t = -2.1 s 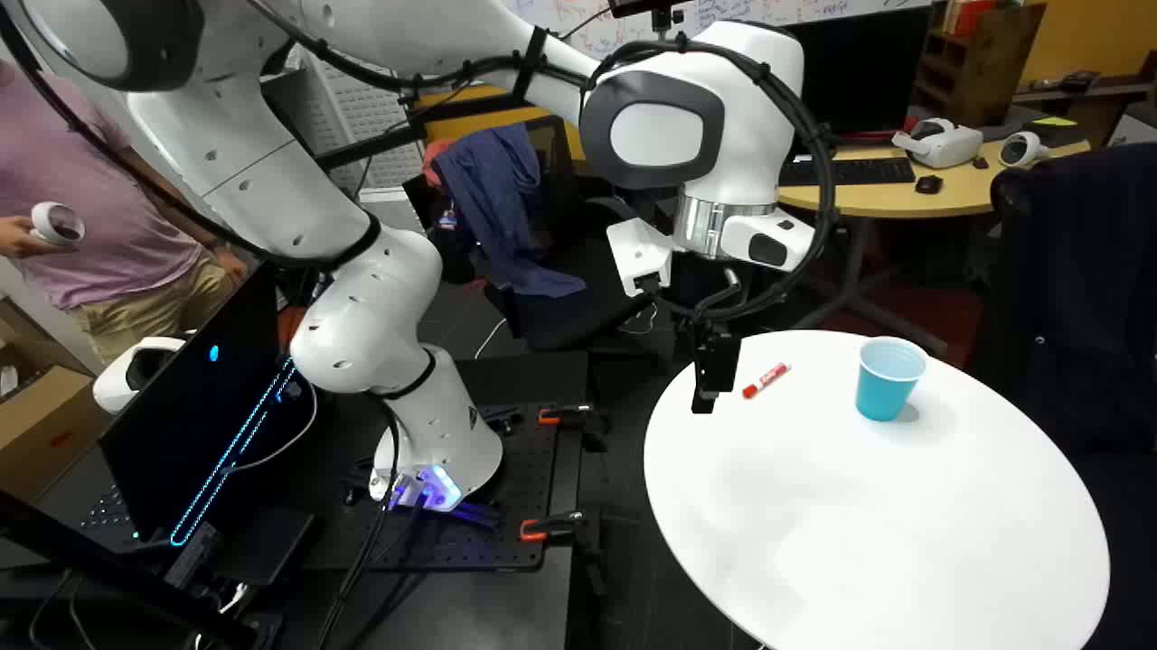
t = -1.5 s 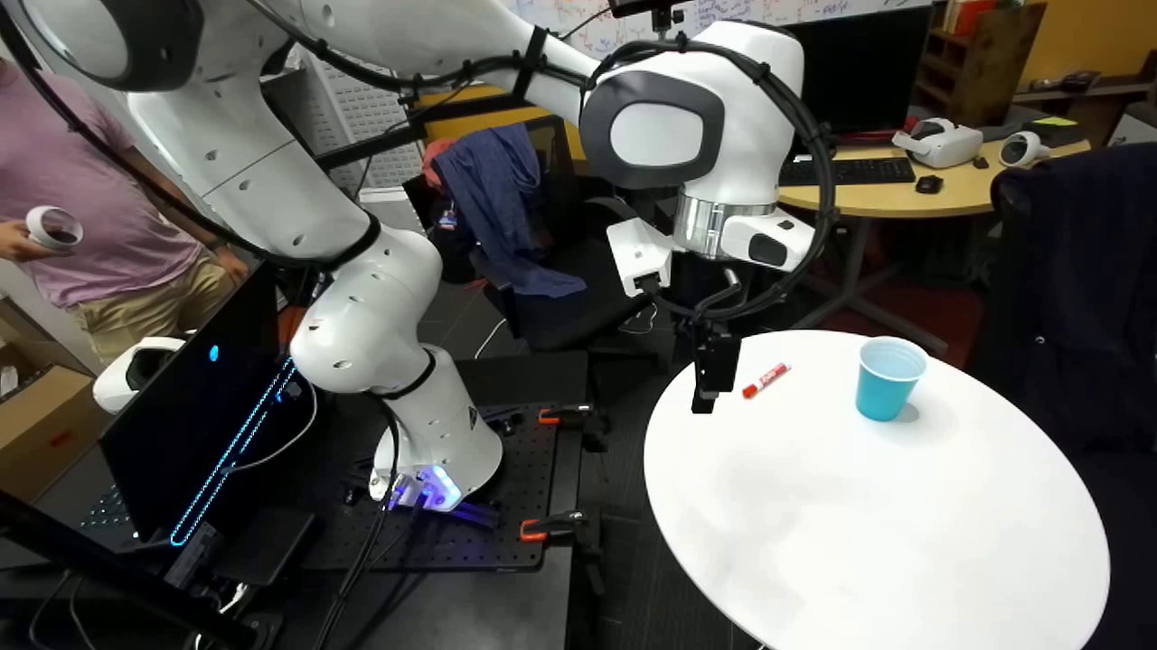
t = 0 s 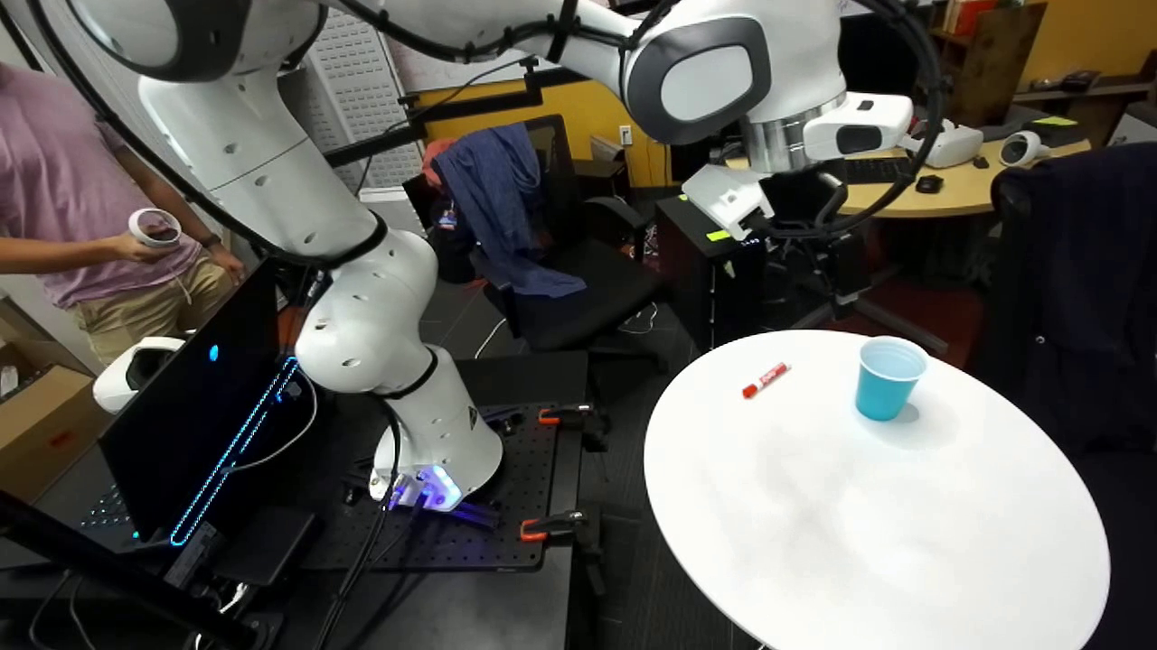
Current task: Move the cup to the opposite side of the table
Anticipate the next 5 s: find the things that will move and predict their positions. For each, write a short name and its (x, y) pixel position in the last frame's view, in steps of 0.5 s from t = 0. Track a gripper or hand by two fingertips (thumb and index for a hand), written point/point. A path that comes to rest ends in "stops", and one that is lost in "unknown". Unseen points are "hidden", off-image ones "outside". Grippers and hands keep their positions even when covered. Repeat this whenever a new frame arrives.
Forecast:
human hand on the left: (150, 235)/(168, 249) (174, 254)/(189, 269) (188, 262)/(203, 275) (200, 267)/(215, 280) (209, 273)/(221, 287) (215, 276)/(225, 290) (220, 276)/(228, 291) (223, 276)/(231, 291) (218, 272)/(228, 287) (208, 265)/(220, 280) (182, 266)/(195, 281)
gripper: (845, 315)/(802, 282) (893, 318)/(844, 282) (940, 344)/(885, 308) (944, 348)/(890, 312) (957, 362)/(901, 326) (949, 388)/(895, 350) (930, 400)/(880, 361) (925, 403)/(879, 369) (916, 397)/(899, 385) (920, 385)/(917, 383) (938, 369)/(935, 367)

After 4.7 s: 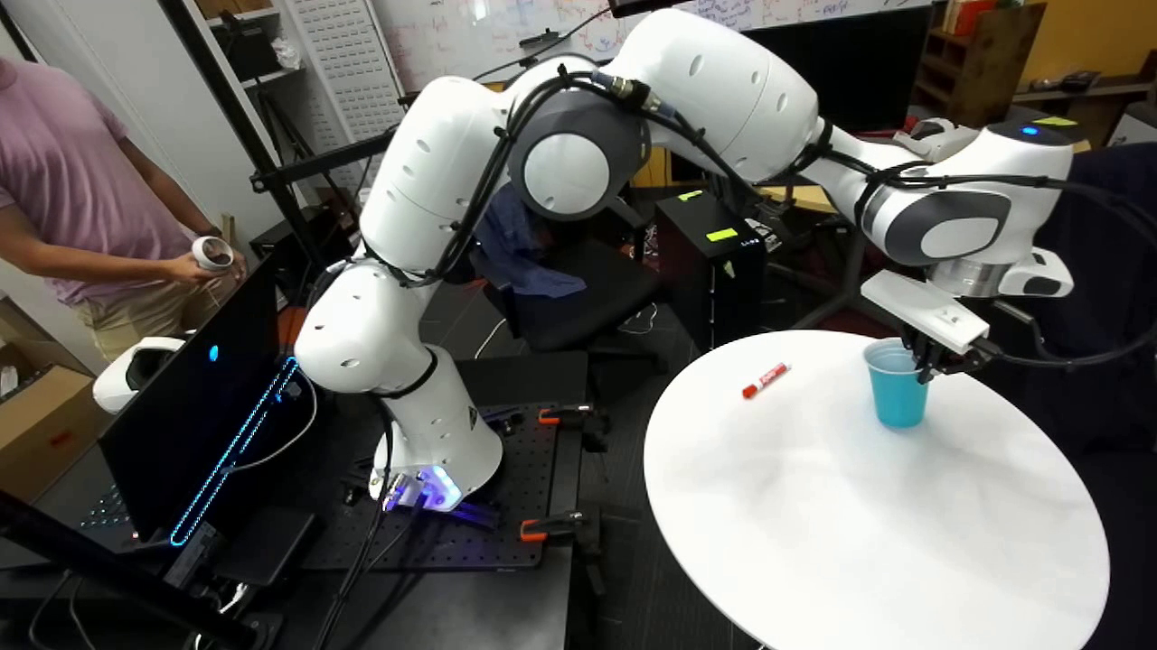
blue plastic cup: (899, 383) (896, 385) (893, 387) (887, 395) (865, 428) (844, 460) (843, 477) (842, 493) stops
human hand on the left: (202, 262)/(217, 276) (164, 269)/(176, 285) (126, 276)/(136, 294) (95, 286)/(102, 306) (89, 307)/(95, 328) (84, 327)/(89, 349) (91, 334)/(94, 355) (97, 339)/(99, 360) (88, 328)/(92, 350) (79, 318)/(85, 339) (67, 286)/(79, 306)
gripper: (926, 381)/(922, 378) (948, 356)/(944, 354) (940, 362)/(936, 360) (908, 401)/(906, 397) (872, 451)/(870, 447) (856, 479)/(855, 474) (845, 500)/(845, 496) (841, 516)/(840, 511) (847, 524)/(846, 514) (857, 546)/(849, 494) (898, 546)/(878, 467)

